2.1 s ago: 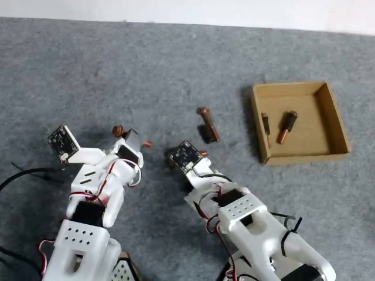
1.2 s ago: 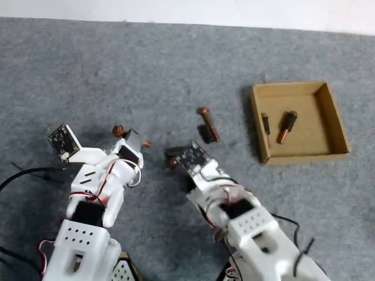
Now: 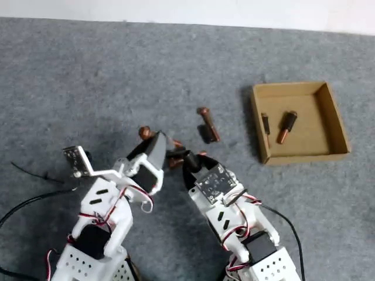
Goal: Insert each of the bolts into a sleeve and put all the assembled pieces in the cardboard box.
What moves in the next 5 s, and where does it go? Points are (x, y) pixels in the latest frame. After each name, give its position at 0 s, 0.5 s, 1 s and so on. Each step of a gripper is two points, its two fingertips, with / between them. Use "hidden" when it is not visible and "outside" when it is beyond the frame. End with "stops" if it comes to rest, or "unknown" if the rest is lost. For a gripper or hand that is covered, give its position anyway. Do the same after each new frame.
copper bolt: (161, 139) (161, 143) (146, 140) (128, 135) (126, 135) (136, 132) (148, 131) (164, 136) (168, 139) stops
black sleeve: (192, 161) (192, 161) (192, 161) (192, 162) (193, 163) (193, 163) (193, 163) (191, 164) (187, 167) stops
left gripper: (158, 134)/(163, 133) (158, 138)/(164, 137) (144, 136)/(149, 135) (124, 133)/(129, 130) (123, 133)/(128, 130) (134, 128)/(139, 126) (146, 125)/(151, 124) (161, 128)/(167, 127) (165, 131)/(171, 130) stops

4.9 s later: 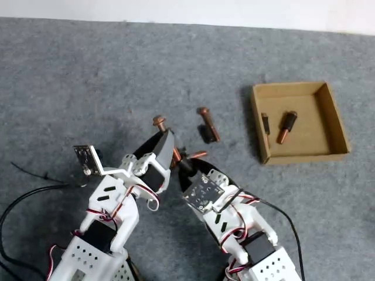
copper bolt: (168, 139) (170, 142) (174, 148) (177, 151) (180, 155) (183, 158) (197, 158) (220, 145) (237, 141) (255, 144) (274, 130)
black sleeve: (187, 167) (187, 167) (188, 167) (189, 166) (189, 165) (189, 164) (196, 157) (219, 142) (237, 139) (251, 145) hidden
left gripper: (165, 131)/(171, 130) (166, 133)/(172, 133) (170, 138)/(175, 138) (172, 142)/(178, 141) (175, 146)/(180, 145) (176, 149)/(182, 148) (145, 140)/(169, 128) (123, 135)/(143, 114) (114, 133)/(121, 132) (112, 131)/(115, 134) (111, 129)/(115, 131)
right gripper: (180, 169)/(192, 160) (180, 169)/(192, 160) (182, 169)/(193, 160) (182, 169)/(193, 159) (182, 168)/(193, 158) (182, 167)/(193, 157) (189, 160)/(200, 151) (212, 143)/(226, 137) (229, 138)/(244, 135) (247, 141)/(261, 140) (267, 127)/(281, 126)

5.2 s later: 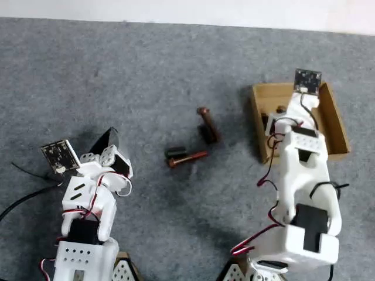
copper bolt: (282, 124) hidden (276, 137) stops
right gripper: (275, 122)/(288, 121) (271, 127)/(291, 127) (223, 125)/(241, 122) (210, 129)/(227, 125) (197, 133)/(214, 128) (197, 133)/(214, 128) (197, 133)/(213, 128) (198, 135)/(214, 129) (197, 135)/(213, 130) (201, 135)/(212, 131) (203, 140)/(215, 136)

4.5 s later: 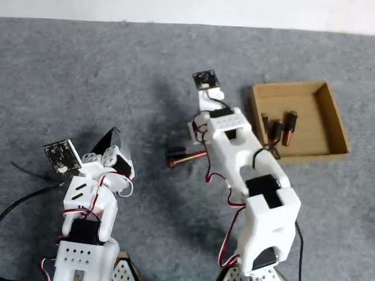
black sleeve: hidden hidden hidden (216, 148) (229, 149) (238, 144) (238, 145) (237, 146) (238, 146) (247, 147) (255, 147)
left gripper: (114, 128)/(118, 129) (114, 128)/(118, 129) (114, 128)/(118, 129) (114, 128)/(118, 129) (114, 128)/(118, 129) (114, 128)/(118, 129) (113, 127)/(118, 129) (113, 126)/(117, 128) (124, 125)/(129, 127) (175, 125)/(181, 125) (201, 124)/(207, 123)
right gripper: (201, 135)/(212, 131) (203, 140)/(215, 136) (206, 145)/(218, 141) (210, 149)/(223, 145) (222, 147)/(236, 144) (230, 142)/(245, 141) (230, 143)/(245, 141) (230, 144)/(244, 142) (230, 144)/(245, 142) (239, 144)/(254, 142) (248, 143)/(262, 143)

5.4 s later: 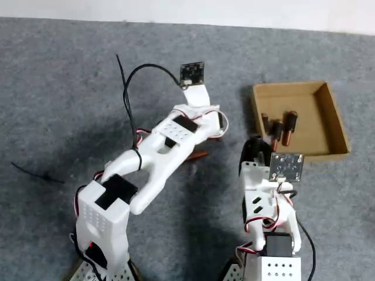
copper bolt: (212, 123) (212, 123) hidden (212, 123) (212, 123) (205, 121) (197, 119) (189, 117) (188, 118) (194, 126) (195, 126)
black sleeve: (255, 147) (255, 147) (255, 147) (255, 147) (255, 147) (252, 146) (248, 145) (237, 146) (212, 152) (207, 155) (205, 154)
left gripper: (204, 125)/(212, 122) (204, 126)/(216, 121) (203, 128)/(219, 122) (205, 124)/(220, 118) (207, 123)/(215, 120) (201, 120)/(208, 118) (192, 117)/(199, 115) (185, 113)/(192, 112) (185, 114)/(192, 113) (191, 121)/(199, 120) (192, 121)/(200, 120)
right gripper: (248, 143)/(262, 143) (248, 143)/(262, 143) (248, 143)/(262, 143) (248, 143)/(262, 143) (248, 143)/(262, 143) (245, 143)/(259, 142) (241, 142)/(255, 141) (230, 144)/(244, 142) (205, 151)/(218, 145) (199, 153)/(212, 147) (197, 153)/(210, 145)

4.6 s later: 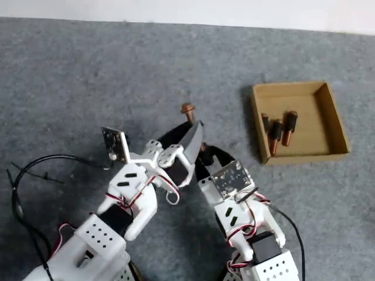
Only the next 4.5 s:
copper bolt: (195, 127) (195, 125) (192, 123) (186, 120) (183, 119) (184, 121) (184, 121) (184, 122) (179, 123) (155, 129)
black sleeve: (206, 156) (204, 153) (203, 151) (199, 152) (196, 153) (197, 153) (198, 152) (199, 152) (202, 152) (215, 152)
left gripper: (193, 122)/(200, 121) (192, 121)/(200, 119) (189, 118)/(197, 117) (183, 115)/(192, 114) (180, 113)/(188, 113) (181, 115)/(189, 114) (181, 116)/(189, 115) (181, 117)/(189, 116) (176, 118)/(184, 117) (151, 125)/(158, 122)
right gripper: (197, 154)/(211, 147) (196, 152)/(210, 145) (195, 150)/(208, 142) (190, 152)/(203, 144) (187, 154)/(200, 145) (188, 153)/(201, 144) (189, 153)/(202, 144) (189, 152)/(203, 144) (193, 152)/(206, 144) (207, 151)/(221, 145)

